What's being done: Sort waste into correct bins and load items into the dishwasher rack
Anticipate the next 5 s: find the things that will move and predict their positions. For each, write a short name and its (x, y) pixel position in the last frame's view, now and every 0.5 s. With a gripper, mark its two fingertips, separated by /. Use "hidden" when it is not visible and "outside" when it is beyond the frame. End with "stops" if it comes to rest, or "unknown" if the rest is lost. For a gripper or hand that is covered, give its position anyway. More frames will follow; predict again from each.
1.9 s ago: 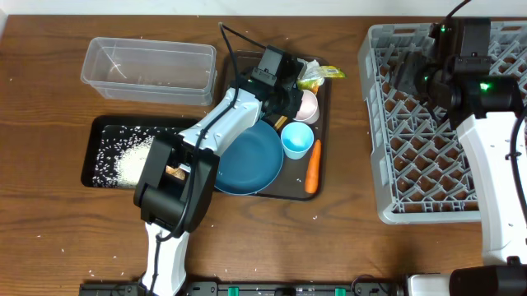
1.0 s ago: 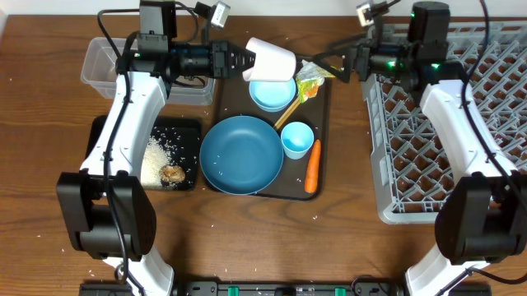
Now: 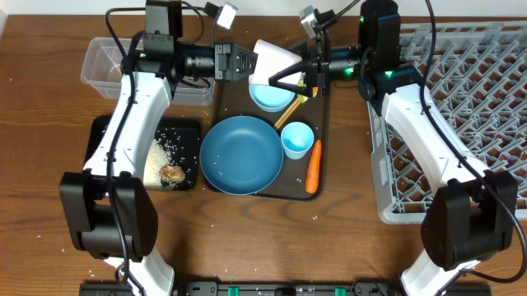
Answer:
pink cup: (276, 64) (288, 58) (355, 57) (387, 101) (419, 146) (422, 171) (420, 181) (407, 194) stops
light blue cup: (297, 140) (297, 140) (297, 140) (297, 140) (297, 140) (297, 140) (297, 140) (297, 140) (297, 139) (296, 133) (291, 111)
robot's left gripper: (269, 62)/(269, 62) (268, 63)/(271, 63) (263, 66)/(269, 65) (225, 90)/(238, 87) (217, 93)/(231, 90) (217, 93)/(231, 90) (217, 94)/(231, 91) (217, 94)/(231, 91) (270, 100)/(286, 104) (275, 127)/(289, 133) (292, 133)/(293, 133)
robot's right gripper: (270, 79)/(270, 65) (287, 69)/(287, 57) (350, 62)/(360, 66) (413, 104)/(436, 111) (414, 153)/(438, 160) (409, 170)/(433, 177) (409, 180)/(434, 186) (398, 171)/(440, 182) (408, 115)/(451, 127) (406, 114)/(448, 126) (402, 108)/(441, 119)

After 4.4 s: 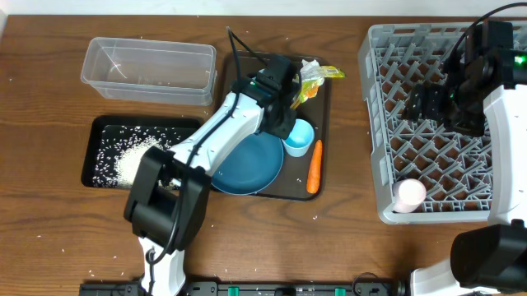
light blue cup: (297, 137) (292, 115) (286, 93) (281, 72) (286, 74) (298, 71) (349, 80) (402, 106) (420, 145) (425, 154) (422, 160)
robot's left gripper: (274, 125)/(288, 130) (289, 134)/(290, 135) (276, 79)/(277, 79) (268, 68)/(268, 68) (276, 73)/(276, 73) (279, 74)/(280, 75) (258, 81)/(265, 80) (232, 91)/(243, 89) stops
robot's right gripper: (405, 115)/(448, 126) (406, 112)/(447, 124) (336, 83)/(361, 76) (288, 96)/(295, 69) (277, 95)/(280, 68) (279, 90)/(282, 72) (343, 89)/(357, 89) (401, 116)/(427, 120) (404, 149)/(429, 154) (413, 155)/(438, 161) (411, 157)/(435, 163)

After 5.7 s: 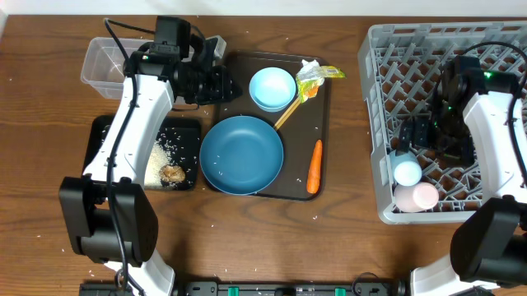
yellow foil wrapper: (319, 81) (319, 81) (319, 81) (321, 77) (326, 71) (331, 67) (266, 26) (174, 34) (153, 74) hidden (153, 74)
crumpled white napkin: (309, 70) (309, 70) hidden hidden hidden hidden (252, 26) (173, 38) (184, 81) stops
robot's left gripper: (231, 92)/(242, 91) (275, 62)/(291, 69) (297, 76)/(320, 92) (306, 81)/(329, 100) (310, 90)/(312, 92) (309, 80)/(309, 80) (222, 35)/(223, 35) (158, 52)/(161, 52) (148, 61)/(179, 63) (237, 94)/(265, 107) (291, 146)/(318, 160)
robot's right gripper: (400, 152)/(443, 163) (402, 100)/(446, 111) (394, 103)/(439, 112) (395, 103)/(440, 111) (397, 103)/(442, 111) (398, 102)/(443, 109) (398, 99)/(444, 106) (397, 94)/(442, 101) stops

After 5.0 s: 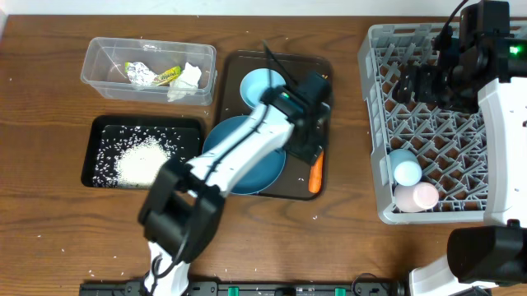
orange carrot: (316, 166) (313, 167) (305, 168) (252, 142) (196, 128) (171, 152) (164, 159) stops
light blue bowl: (263, 90) (263, 90) (263, 90) (263, 90) (263, 90) (263, 90) (263, 90) (264, 91) (266, 91) (274, 98) (373, 52)
wooden chopstick: hidden (301, 104) (301, 104) (301, 104) (301, 104) (301, 104) (301, 104) (301, 104) (301, 104) (301, 108) (312, 113)
robot's left gripper: (289, 144)/(316, 158) (304, 161)/(321, 169) (307, 167)/(311, 169) (276, 119)/(280, 120) (170, 133)/(174, 132) (156, 160)/(166, 156) (146, 134)/(165, 125) (177, 105)/(205, 102) (174, 106)/(212, 102) stops
robot's right gripper: (396, 93)/(441, 101) (390, 94)/(434, 101) (389, 94)/(434, 101) (389, 94)/(434, 100) (389, 93)/(434, 99) (389, 90)/(434, 96) (352, 60)/(394, 59) (278, 64)/(312, 61) (281, 90)/(299, 90) (288, 95)/(288, 95) (403, 20)/(403, 20)

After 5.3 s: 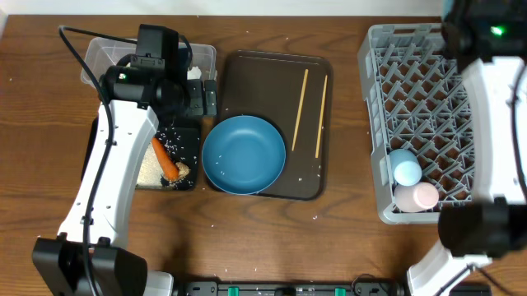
light blue bowl: (461, 8) (466, 35) (452, 50) (452, 52) (458, 54) (458, 64) (454, 80) (456, 92) (454, 93) (453, 93) (450, 94)
robot's right gripper: (517, 7)/(517, 7) (502, 29)/(502, 29) (465, 34)/(465, 34) (467, 45)/(467, 45) (473, 46)/(473, 46) (467, 51)/(467, 51) (449, 69)/(465, 55) (377, 51)/(405, 28) (403, 41)/(445, 39) (450, 94)/(479, 110) (458, 115)/(459, 116)

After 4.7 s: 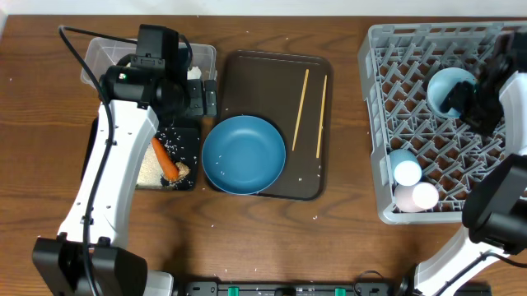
light blue bowl: (452, 93) (449, 95) (453, 62) (454, 52) (453, 57) (448, 59) (446, 64) (435, 78) (421, 94) (416, 98) (416, 99)
robot's right gripper: (444, 111)/(469, 128) (464, 113)/(464, 113) (508, 62)/(508, 62) (478, 53)/(478, 53) (473, 56)/(473, 56) (469, 58)/(469, 58) (466, 67)/(466, 67) (462, 72)/(462, 72) (398, 82)/(430, 72) (352, 69)/(389, 58) (279, 103)/(305, 96)

